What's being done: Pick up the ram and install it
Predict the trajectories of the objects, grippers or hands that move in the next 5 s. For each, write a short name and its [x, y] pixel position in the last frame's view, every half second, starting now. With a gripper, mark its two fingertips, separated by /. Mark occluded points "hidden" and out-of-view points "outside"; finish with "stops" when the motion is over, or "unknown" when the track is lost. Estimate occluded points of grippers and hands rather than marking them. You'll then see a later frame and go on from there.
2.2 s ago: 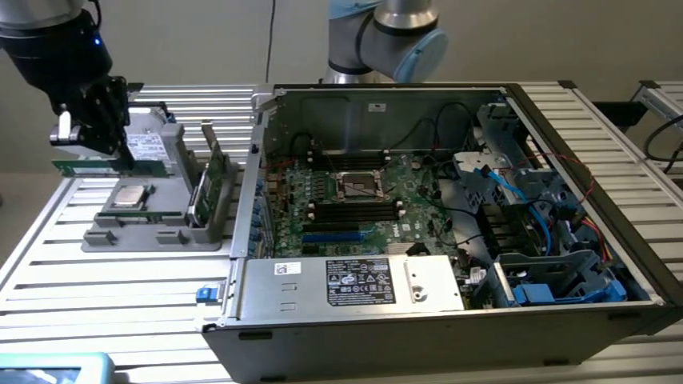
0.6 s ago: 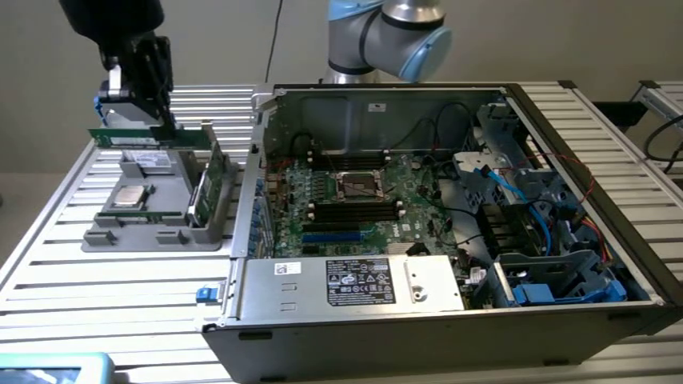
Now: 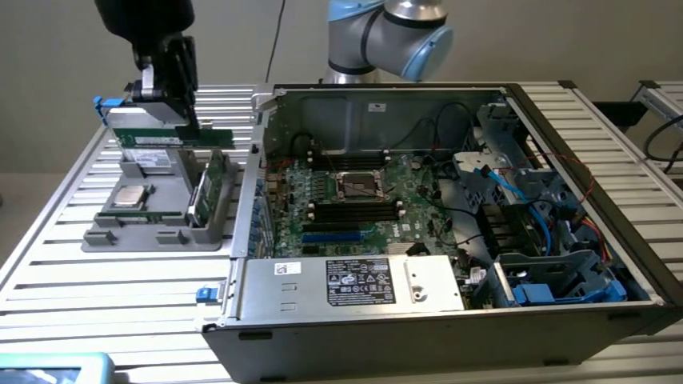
green RAM stick: [174, 139] [194, 138] [213, 137] [233, 137] [254, 135] [273, 135] [292, 134] [311, 134] [331, 134] [346, 133] [353, 130]
gripper: [189, 137]/[188, 139] [209, 136]/[208, 138] [228, 136]/[228, 138] [248, 136]/[248, 137] [267, 135]/[267, 137] [286, 135]/[286, 136] [306, 134]/[306, 136] [325, 134]/[325, 135] [344, 133]/[344, 135] [361, 132]/[361, 133] [367, 130]/[367, 131]

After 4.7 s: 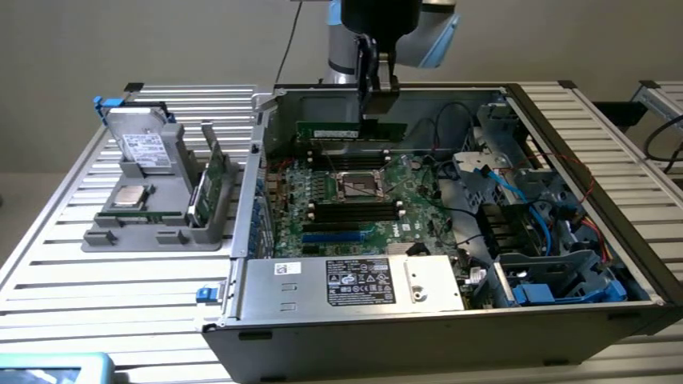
green RAM stick: [351, 132] [354, 129] [358, 125] [362, 123] [364, 125] [364, 128] [363, 132] [362, 137] [361, 140] [361, 143] [360, 146]
gripper: [366, 131]/[366, 133] [368, 128]/[369, 130] [371, 123]/[371, 124] [375, 121]/[376, 122] [376, 124]/[377, 125] [376, 126]/[377, 127] [376, 129]/[377, 131] [375, 134]/[376, 135] [375, 138]/[375, 140] stops

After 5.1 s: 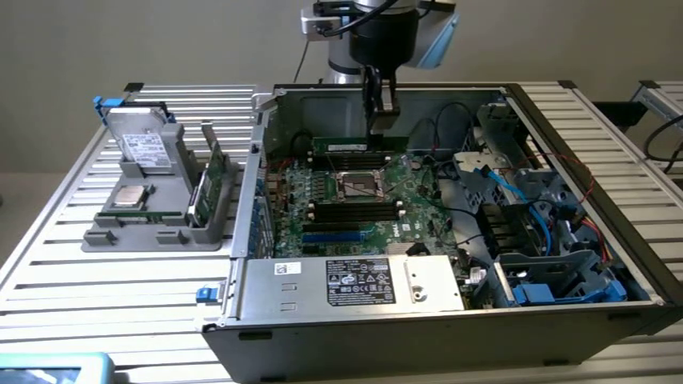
green RAM stick: [360, 146] [360, 150] [360, 154] [360, 157] [360, 160] [360, 165] [360, 169] [360, 174] [359, 178] stops
gripper: [373, 143]/[374, 145] [373, 146]/[373, 148] [372, 151]/[373, 152] [372, 155]/[373, 156] [372, 159]/[373, 160] [372, 162]/[372, 164] [372, 167]/[372, 168] [371, 171]/[372, 172] [371, 175]/[371, 177] [370, 180]/[370, 181] [369, 183]/[370, 185]

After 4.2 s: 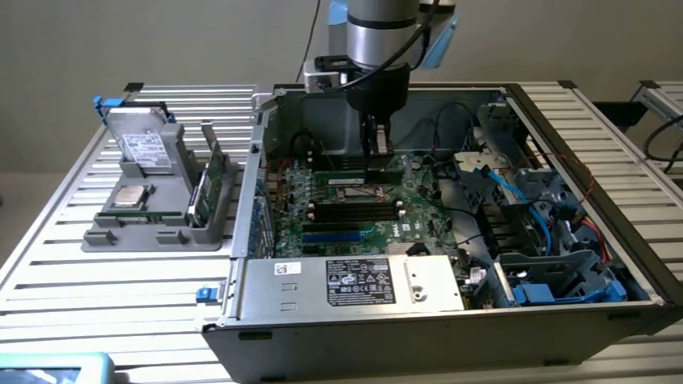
green RAM stick: [359, 179] [358, 181] [358, 183] [358, 185] [358, 187] [358, 189] [359, 191] [359, 194] stops
gripper: [370, 177]/[371, 178] [370, 181]/[370, 183] [369, 184]/[369, 185] [369, 184]/[369, 186] [369, 185]/[369, 186] [370, 187]/[370, 188] [371, 189]/[371, 190] [370, 192]/[370, 193] stops

